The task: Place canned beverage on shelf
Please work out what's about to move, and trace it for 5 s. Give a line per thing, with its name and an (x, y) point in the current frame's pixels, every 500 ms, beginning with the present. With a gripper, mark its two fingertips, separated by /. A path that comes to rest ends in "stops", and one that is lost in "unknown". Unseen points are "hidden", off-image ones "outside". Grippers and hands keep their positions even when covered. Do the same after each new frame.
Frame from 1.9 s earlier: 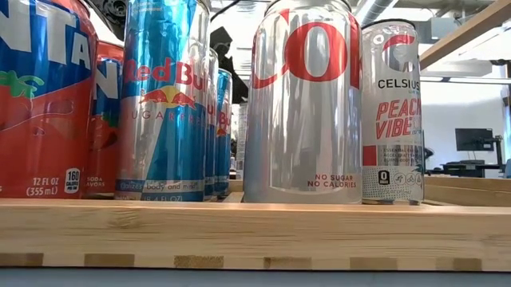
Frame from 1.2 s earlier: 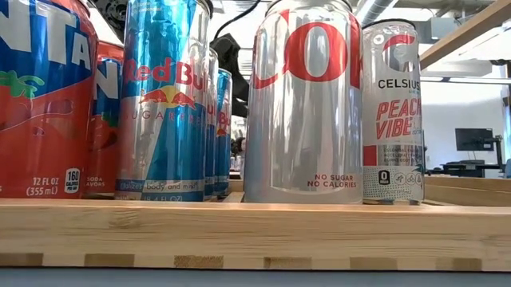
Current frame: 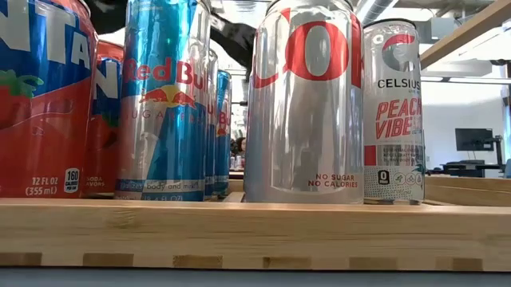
Celsius Peach Vibe can: hidden hidden hidden hidden (249, 48) (239, 34) (246, 34) (249, 35) (249, 36) (249, 32) (249, 30)
robot's left gripper: (315, 141)/(313, 141) (309, 167)/(308, 169) (312, 167)/(315, 164) (317, 97)/(320, 87) (245, 55)/(253, 48) (222, 43)/(235, 43) (232, 43)/(246, 46) (232, 44)/(247, 48) (232, 43)/(246, 48) (230, 36)/(245, 41) (232, 35)/(246, 41)
robot's right gripper: outside outside outside outside outside outside outside outside/(280, 10) (263, 6)/(277, 22) (256, 7)/(272, 28) (261, 1)/(272, 24)

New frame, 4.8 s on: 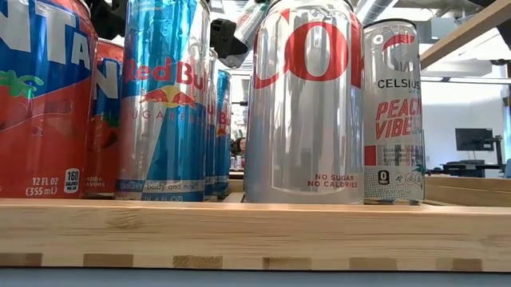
Celsius Peach Vibe can: (248, 30) (249, 30) (250, 30) (251, 30) hidden hidden hidden hidden (447, 3) (442, 44) (466, 84)
robot's left gripper: (231, 35)/(245, 41) (233, 34)/(247, 40) (233, 34)/(247, 41) (232, 35)/(246, 41) (231, 29)/(246, 41) (223, 27)/(237, 38) (188, 16)/(198, 19) (175, 13)/(180, 5) (174, 16)/(173, 3) (172, 24)/(170, 13) (171, 26)/(169, 15)
robot's right gripper: (258, 5)/(271, 27) (257, 0)/(268, 25) (258, 4)/(267, 25) (261, 9)/(266, 20) (268, 12)/(271, 22) (291, 26)/(293, 33) outside outside outside outside outside/(434, 18)

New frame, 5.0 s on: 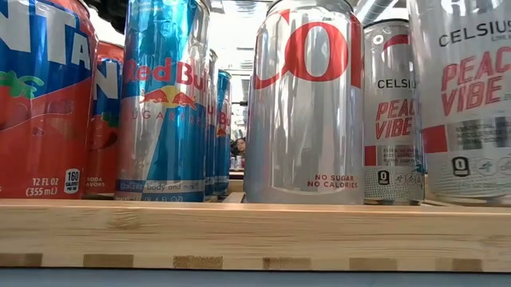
Celsius Peach Vibe can: (466, 84) (461, 77) (463, 74) (464, 72) (465, 73) (468, 85) (462, 86) (450, 88) (462, 92) (472, 94) (457, 93)
robot's right gripper: outside/(434, 18) outside/(416, 10) outside/(416, 16) outside/(427, 24) outside outside/(420, 8) outside/(412, 8) outside/(404, 8) outside/(413, 6) (484, 1)/(417, 30) outside/(391, 19)

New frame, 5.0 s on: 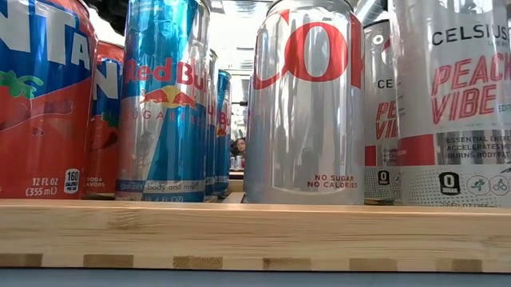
robot's left gripper: (171, 26)/(170, 15) (171, 26)/(170, 15) (171, 26)/(169, 15) outside outside outside outside outside (121, 30)/outside (125, 52)/(92, 18) (124, 53)/(91, 20)
robot's right gripper: outside/(391, 19) outside/(405, 19) outside outside outside outside outside outside outside (452, 3)/(417, 32) (444, 31)/(413, 52)

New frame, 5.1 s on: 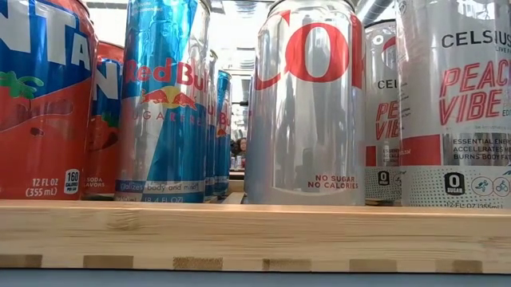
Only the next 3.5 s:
robot's left gripper: (124, 53)/(91, 20) (120, 76)/(91, 39) (119, 79)/(92, 42) stops

